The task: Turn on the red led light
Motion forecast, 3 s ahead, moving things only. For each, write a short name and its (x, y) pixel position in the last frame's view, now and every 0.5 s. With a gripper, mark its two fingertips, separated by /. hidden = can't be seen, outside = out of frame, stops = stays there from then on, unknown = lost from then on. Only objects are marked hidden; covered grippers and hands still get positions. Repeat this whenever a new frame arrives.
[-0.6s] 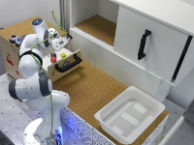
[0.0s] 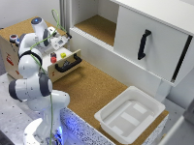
gripper: (57, 45)/(48, 52) (50, 40)/(40, 47) (37, 33)/(27, 39) (23, 28)/(13, 34) (14, 27)/(5, 32) (14, 27)/(7, 32) (12, 29)/(9, 30)

